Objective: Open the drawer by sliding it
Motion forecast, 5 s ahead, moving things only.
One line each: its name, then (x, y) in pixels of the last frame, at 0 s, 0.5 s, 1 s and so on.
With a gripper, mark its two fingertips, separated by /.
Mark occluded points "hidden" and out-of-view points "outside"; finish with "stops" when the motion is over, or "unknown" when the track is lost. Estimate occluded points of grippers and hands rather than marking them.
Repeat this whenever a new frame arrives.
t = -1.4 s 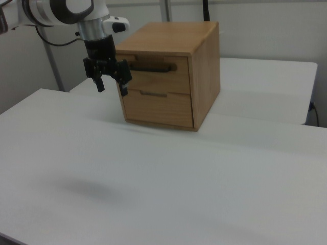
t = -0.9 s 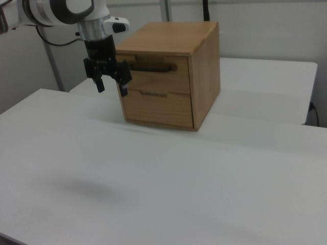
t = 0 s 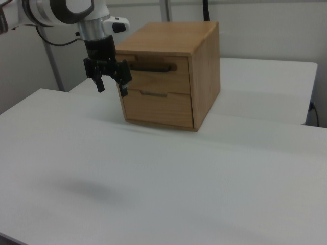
wooden drawer with black handle: (153, 73) (153, 73) (153, 73) (153, 73) (153, 73) (153, 73) (153, 73) (153, 73) (153, 73) (147, 79) (140, 85)
gripper: (125, 96)/(104, 92) (125, 96)/(103, 92) (119, 96)/(98, 91) (119, 91)/(104, 81) (128, 87)/(128, 70) (136, 79)/(141, 60) (144, 78)/(148, 60) (148, 83)/(152, 67) (147, 76)/(148, 70) (142, 78)/(143, 74) (128, 91)/(128, 87)

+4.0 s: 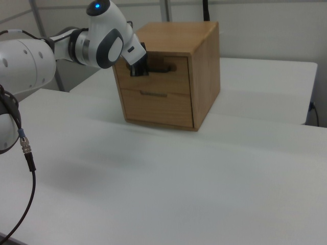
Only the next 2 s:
wooden drawer with black handle: (153, 73) (146, 79) (139, 85) (133, 91) (128, 96)
gripper: (147, 76)/(148, 70) (142, 78)/(142, 75) (126, 92)/(127, 88) (110, 105)/(111, 101) (96, 109)/(96, 101)

